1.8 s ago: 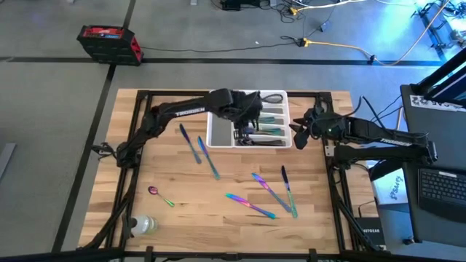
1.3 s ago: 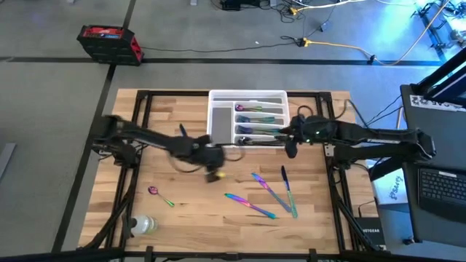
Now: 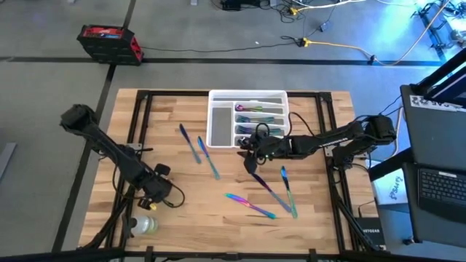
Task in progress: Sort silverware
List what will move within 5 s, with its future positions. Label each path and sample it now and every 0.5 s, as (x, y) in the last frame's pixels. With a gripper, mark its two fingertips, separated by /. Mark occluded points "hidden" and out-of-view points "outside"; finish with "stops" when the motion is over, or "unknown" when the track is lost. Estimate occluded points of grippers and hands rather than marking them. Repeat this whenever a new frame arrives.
small iridescent spoon: hidden hidden hidden hidden (210, 172) hidden hidden (249, 107) stops
robot's left gripper: (165, 190)/(163, 194) (161, 195)/(159, 199) (162, 195)/(160, 199) (163, 195)/(163, 196) (196, 183)/(196, 183) (241, 143)/(241, 143) (256, 106)/(256, 106) (248, 103)/(248, 103) (246, 104)/(246, 107) (240, 101)/(240, 103) (240, 129)/(240, 131)
robot's right gripper: (238, 153)/(240, 149) (239, 152)/(241, 148) (240, 152)/(242, 148) (242, 153)/(245, 149) (262, 135)/(265, 130) (287, 130)/(290, 125) (298, 118)/(303, 114) (301, 111)/(307, 108) (301, 117)/(306, 114) (293, 112)/(298, 109) (278, 133)/(282, 128)

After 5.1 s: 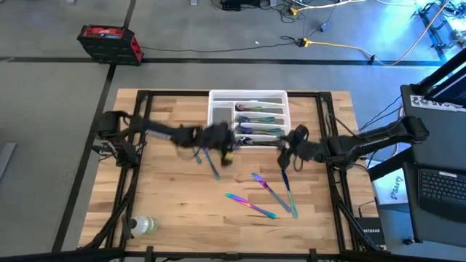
robot's left gripper: (240, 141)/(241, 143) (237, 194)/(237, 197) (237, 203)/(237, 204) (240, 198)/(240, 198) (239, 201)/(239, 201) (239, 201)/(239, 201) (238, 202)/(238, 202) (237, 204)/(237, 204) (242, 198)/(241, 201) (247, 175)/(247, 184) (244, 165)/(245, 175)
robot's right gripper: (274, 140)/(277, 136) (269, 183)/(269, 177) (251, 210)/(253, 204) (261, 222)/(263, 213) (265, 218)/(269, 205) (264, 219)/(267, 208) (265, 215)/(267, 209) stops

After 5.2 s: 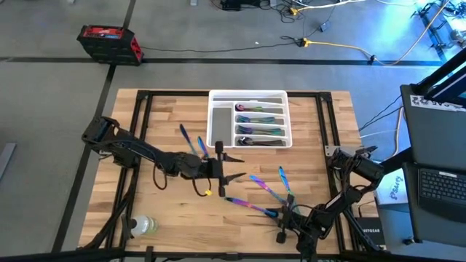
iridescent table knife: (250, 206) (246, 177) (241, 148) (232, 119) (241, 97) stops
robot's left gripper: (244, 162)/(245, 172) (226, 143)/(228, 152) (209, 152)/(210, 159) (208, 152)/(209, 160) (205, 133)/(208, 139) (204, 128)/(207, 133) (206, 135)/(208, 141) (206, 150)/(206, 157) (207, 163)/(207, 165) (214, 164)/(214, 164) (215, 176)/(215, 176)
robot's right gripper: (264, 212)/(265, 210) (263, 188)/(264, 185) (253, 155)/(254, 153) (244, 122)/(245, 120) (257, 97)/(257, 95) (247, 93)/(247, 92) (249, 95)/(249, 91) (246, 98)/(246, 92) (243, 132)/(243, 130) (251, 151)/(251, 150) (261, 166)/(261, 166)

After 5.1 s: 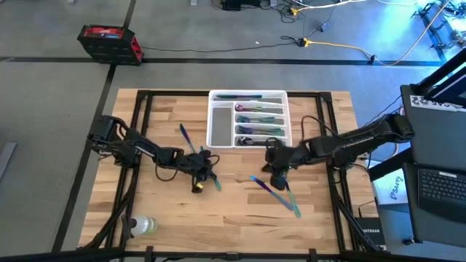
blue-teal table knife: (210, 169) (211, 171) (212, 173) (213, 175) (214, 178) (215, 178) (214, 180) (212, 182) stops
robot's left gripper: (217, 179)/(217, 179) (240, 202)/(240, 202) (228, 184)/(228, 184) (205, 170)/(205, 170) (210, 163)/(210, 163) (212, 161)/(212, 161) (209, 172)/(209, 172) (206, 180)/(206, 180) (205, 183)/(205, 183) (207, 178)/(207, 178) (204, 177)/(204, 177)
robot's right gripper: (263, 171)/(263, 171) (273, 202)/(273, 201) (254, 197)/(254, 196) (232, 191)/(232, 191) (227, 198)/(227, 198) (229, 199)/(229, 199) (230, 201)/(230, 201) (231, 200)/(231, 200) (231, 198)/(231, 198) (232, 193)/(232, 193) (229, 190)/(229, 187)

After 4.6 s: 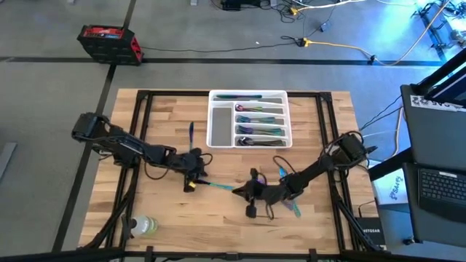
robot's left gripper: (208, 176)/(208, 176) (203, 179)/(203, 179) (198, 183)/(198, 183) stops
robot's right gripper: (231, 191)/(231, 191) (229, 190)/(230, 184) (224, 188)/(228, 175) (219, 192)/(222, 180) (220, 191)/(223, 179) (222, 191)/(225, 179) (223, 193)/(224, 186) stops

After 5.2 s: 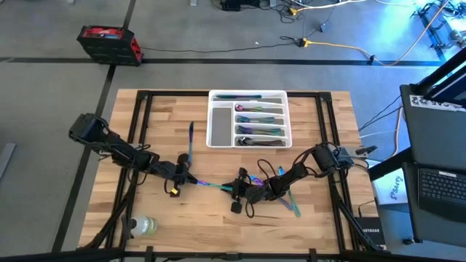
blue-teal table knife: (210, 184) (211, 184) (212, 182) (212, 173) (214, 147) (229, 111) (243, 90) (240, 96) stops
robot's left gripper: (196, 183)/(196, 183) (203, 183)/(203, 183) (205, 169)/(204, 170) (200, 161)/(200, 162) (197, 172)/(197, 173) (205, 161)/(205, 162) (205, 141)/(205, 142) (204, 138)/(204, 138) (203, 138)/(203, 139) (193, 143)/(193, 144) (190, 173)/(189, 174)
robot's right gripper: (224, 190)/(225, 188) (224, 189)/(225, 187) (224, 188)/(225, 186) (225, 181)/(225, 179) (226, 154)/(227, 152) (239, 112)/(240, 110) (254, 87)/(254, 86) (250, 95)/(251, 94) (249, 97)/(250, 92) (241, 113)/(241, 106) (230, 143)/(230, 135)

